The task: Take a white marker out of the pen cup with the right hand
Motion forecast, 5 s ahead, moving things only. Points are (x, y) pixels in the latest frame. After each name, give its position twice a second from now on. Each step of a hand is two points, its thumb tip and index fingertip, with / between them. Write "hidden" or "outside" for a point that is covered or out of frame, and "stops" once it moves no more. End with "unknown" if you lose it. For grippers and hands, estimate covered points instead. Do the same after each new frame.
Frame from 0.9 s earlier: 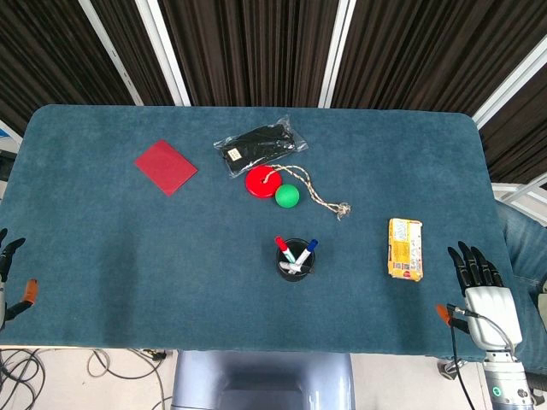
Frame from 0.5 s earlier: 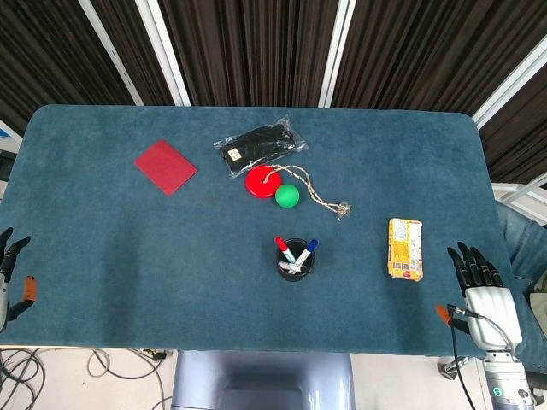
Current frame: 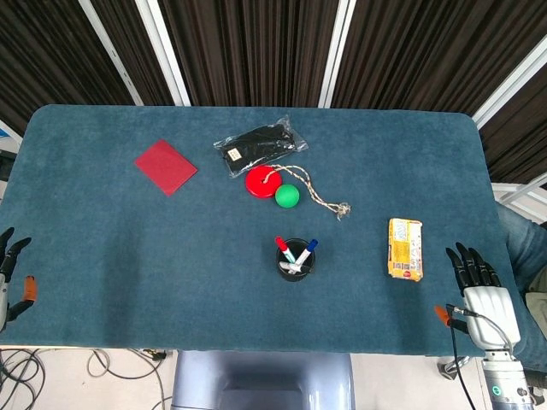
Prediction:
white marker with black cap: (296, 268) (296, 268) (296, 268) (296, 268) (296, 268) (296, 268) (296, 268) (296, 268) (296, 268) (297, 268) (304, 254)
right robot hand: (436, 307)/(447, 249) (417, 304)/(427, 244) (373, 278)/(368, 243) (338, 278)/(332, 249) (314, 283)/(310, 255) (304, 278)/(302, 255) (304, 276)/(301, 258) (304, 274)/(302, 262) (305, 274)/(304, 264) (304, 273)/(303, 265) (310, 259)/(310, 252)

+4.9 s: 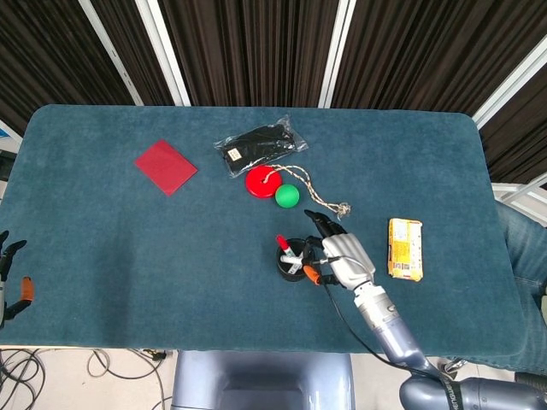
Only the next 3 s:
white marker with black cap: (299, 261) (323, 225) (346, 213) (356, 219) (359, 242) (361, 255) (362, 255)
right robot hand: (305, 266)/(304, 260) (330, 231)/(331, 223) (350, 218)/(350, 211) (355, 224)/(355, 217) (353, 240)/(352, 216) (355, 250)/(354, 204) (391, 260)/(398, 201)

